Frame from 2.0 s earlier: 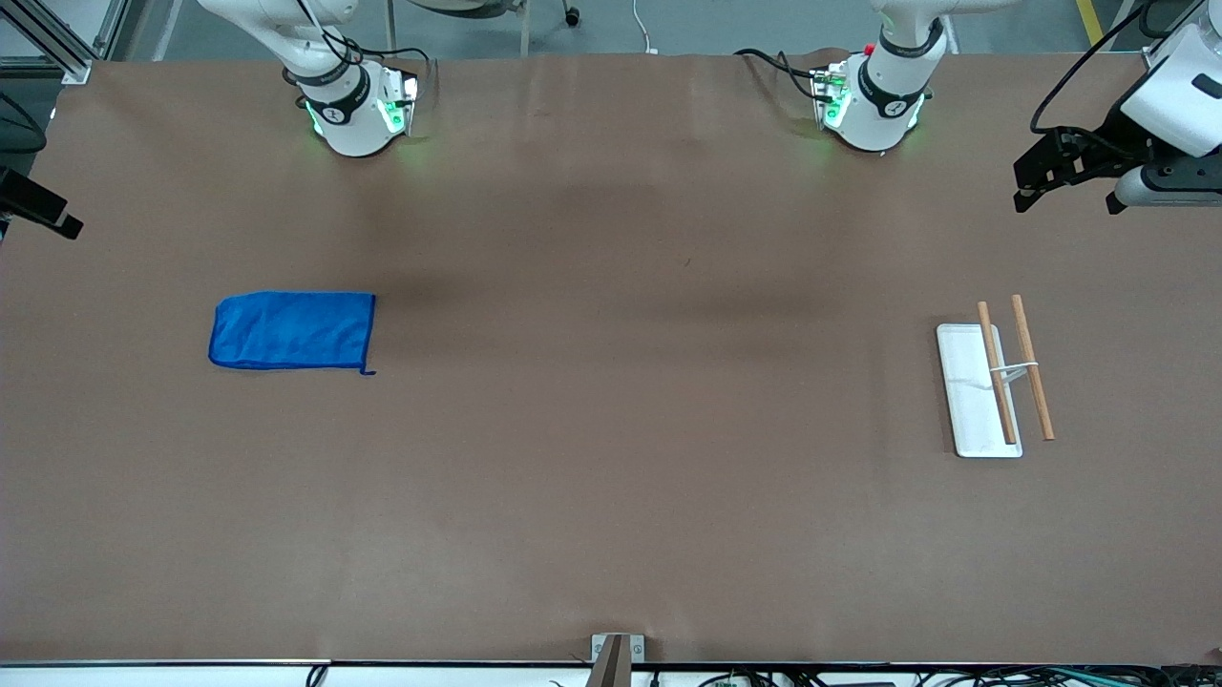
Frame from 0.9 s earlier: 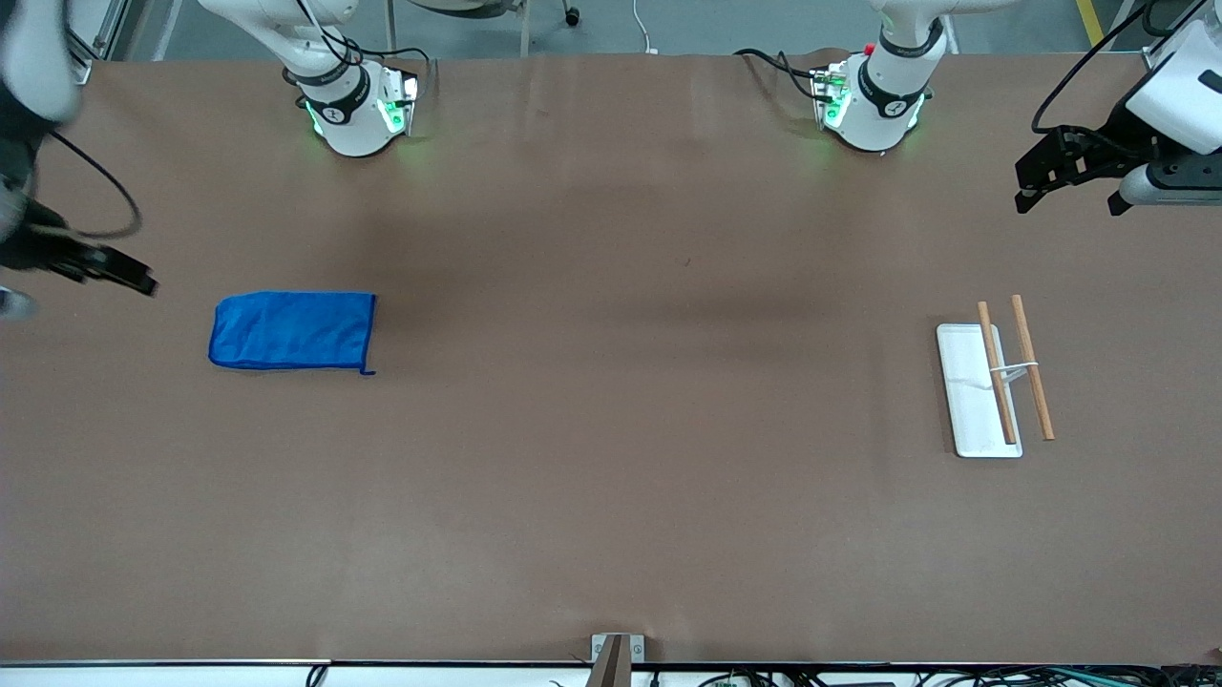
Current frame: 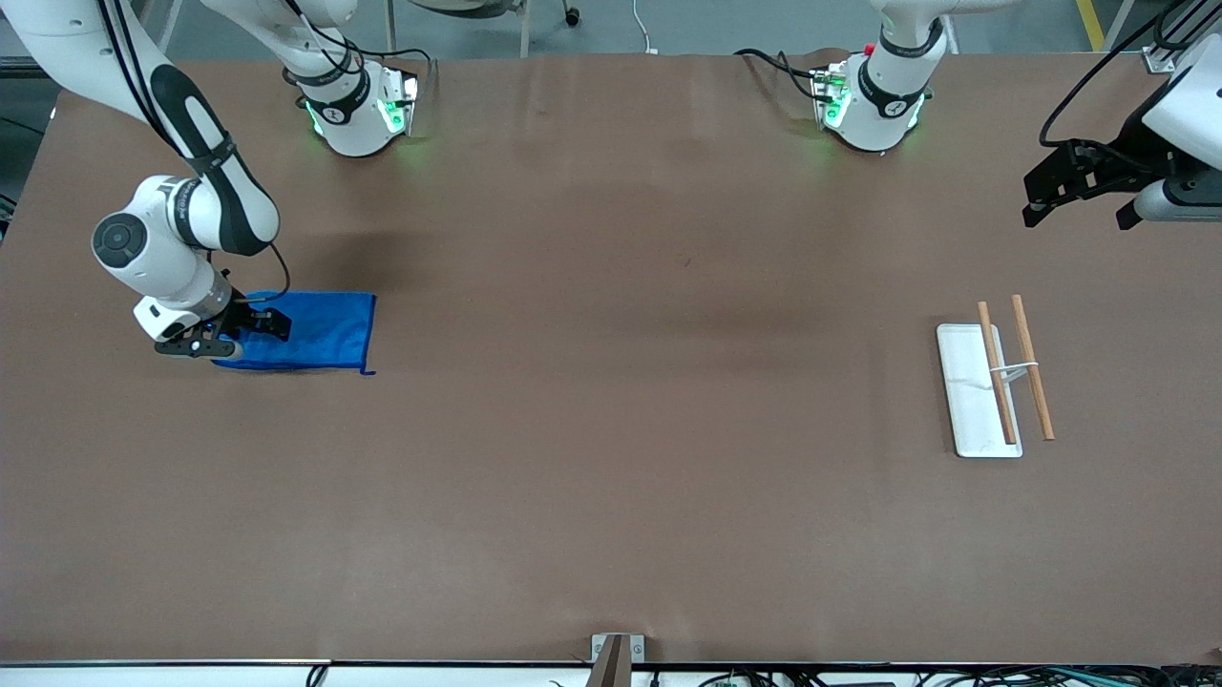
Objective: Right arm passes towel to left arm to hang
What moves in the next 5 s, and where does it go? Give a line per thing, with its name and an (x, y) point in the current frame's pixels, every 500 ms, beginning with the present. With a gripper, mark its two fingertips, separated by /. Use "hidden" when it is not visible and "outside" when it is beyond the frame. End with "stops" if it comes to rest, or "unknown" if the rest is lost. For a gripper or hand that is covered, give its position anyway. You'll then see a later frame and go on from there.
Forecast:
blue towel: (294, 330) (296, 332) (316, 330) (293, 322) (408, 327) (519, 294) (616, 268) (663, 258) (686, 256) (694, 257) (695, 276)
robot's left gripper: (1029, 220)/(1115, 223) (1030, 221)/(1116, 223) (1033, 220)/(1118, 222) (1029, 214)/(1113, 220) (952, 223)/(1015, 240) (855, 272)/(888, 302) (792, 282)/(787, 306) (753, 266)/(731, 290) (724, 262)/(692, 283) (725, 267)/(697, 286) (715, 280)/(709, 284)
robot's right gripper: (235, 334)/(281, 335) (252, 337)/(284, 338) (279, 327)/(281, 327) (268, 323)/(271, 323) (386, 324)/(389, 323) (507, 283)/(509, 282) (621, 268)/(623, 268) (666, 241)/(667, 241) (690, 251)/(691, 251) stops

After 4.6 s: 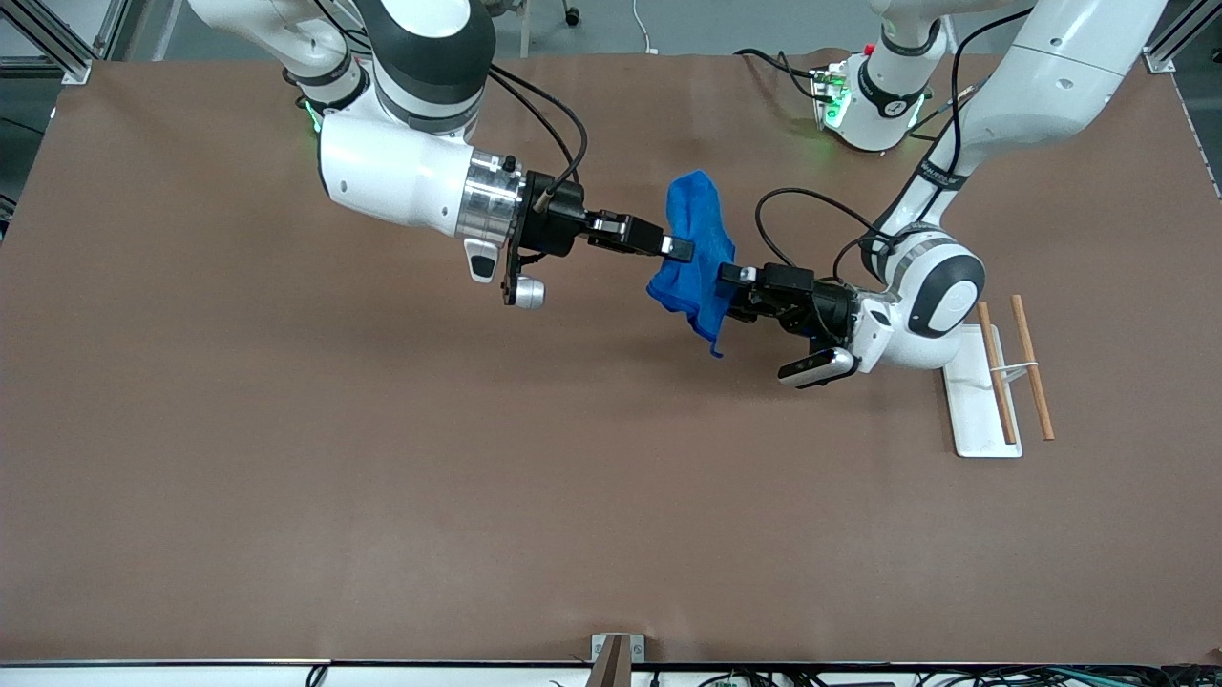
blue towel: (695, 258) (695, 282) (695, 306) (737, 325) (817, 341) (896, 357) (973, 350) (1024, 357) (1032, 361) (1039, 363) (1025, 363)
robot's left gripper: (721, 270)/(698, 285) (716, 283)/(712, 286) (729, 315)/(728, 316) (741, 341)/(741, 341) (789, 365)/(790, 364) (890, 348)/(892, 347) (1010, 340)/(1012, 339) (1055, 347)/(1057, 347) (1073, 349)/(1075, 349) (1094, 358)/(1095, 358) (1092, 362)/(1101, 362)
robot's right gripper: (691, 251)/(692, 251) (691, 252)/(692, 252) (687, 255)/(691, 255) (567, 319)/(595, 321) (329, 348)/(375, 356) (117, 294)/(178, 314) outside/(37, 242) outside/(50, 245) stops

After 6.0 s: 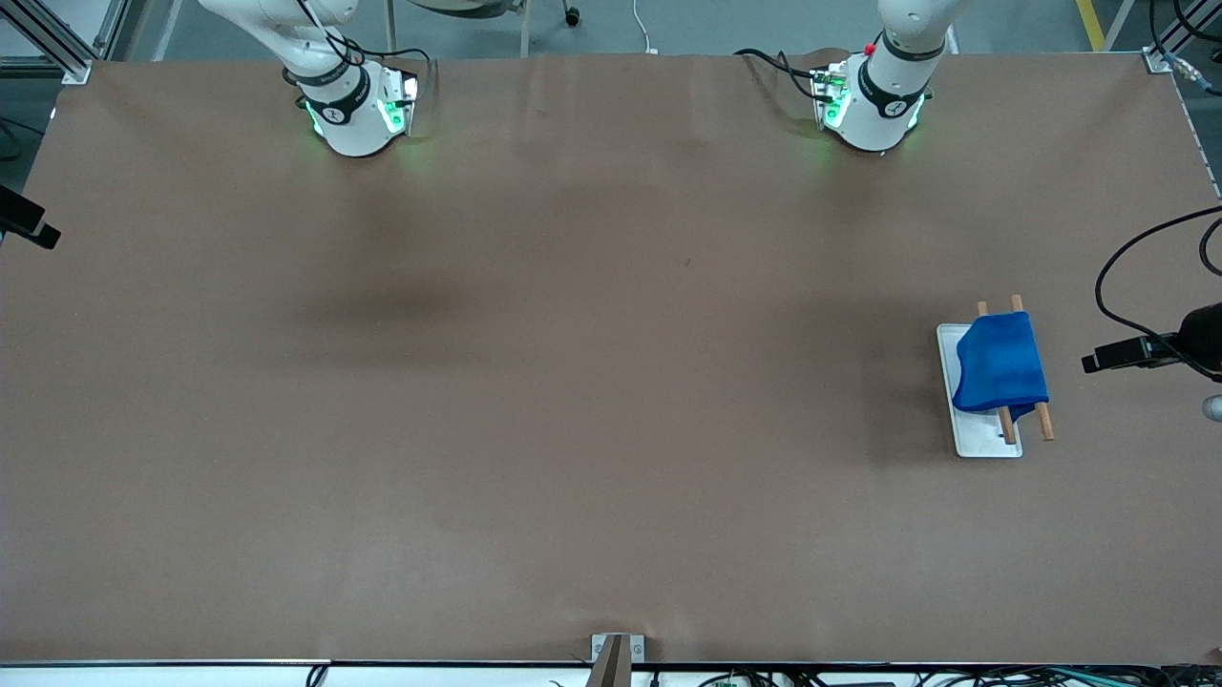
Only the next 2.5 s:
robot's left gripper: (1087, 365)/(1144, 361) (1129, 329)/(1202, 334) (1120, 275)/(1199, 281) (1103, 231)/(1194, 234) (1046, 219)/(1136, 224) (1021, 191)/(1106, 197)

